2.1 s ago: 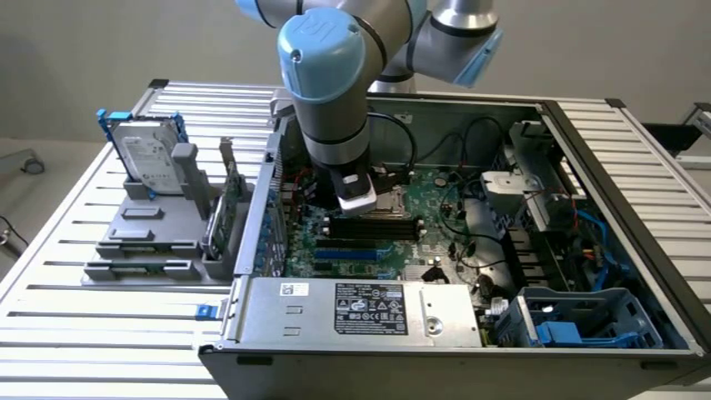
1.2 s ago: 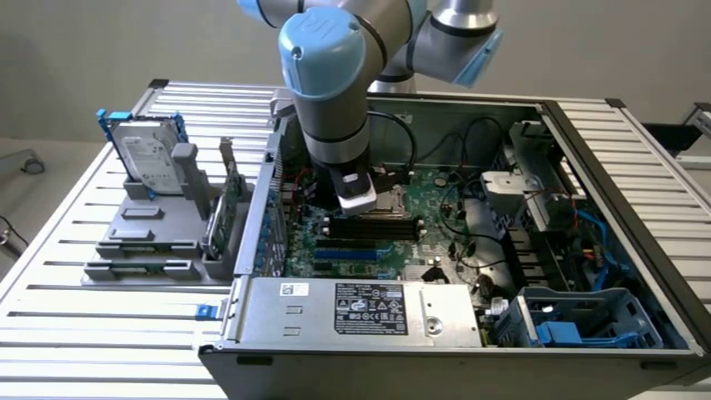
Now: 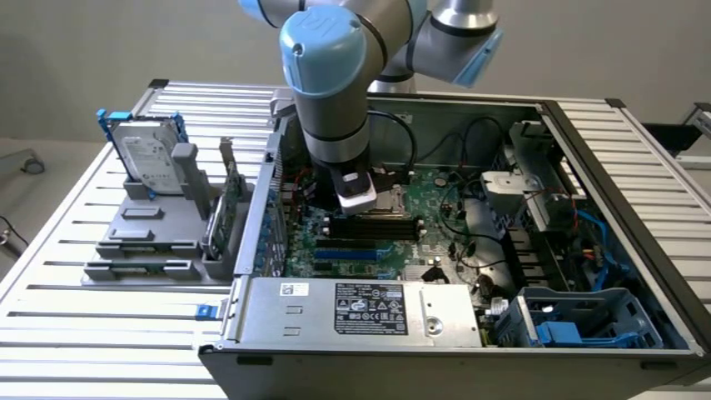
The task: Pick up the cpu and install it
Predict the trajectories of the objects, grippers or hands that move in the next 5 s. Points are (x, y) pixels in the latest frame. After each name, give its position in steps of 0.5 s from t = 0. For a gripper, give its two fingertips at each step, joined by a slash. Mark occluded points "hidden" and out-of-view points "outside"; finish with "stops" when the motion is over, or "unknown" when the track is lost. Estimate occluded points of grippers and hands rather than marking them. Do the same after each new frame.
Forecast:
gripper: (351, 214)/(351, 214) (351, 214)/(351, 214) (350, 215)/(351, 215) (350, 214)/(350, 214) (350, 210)/(350, 210) (350, 204)/(351, 204) (350, 198)/(351, 198) stops

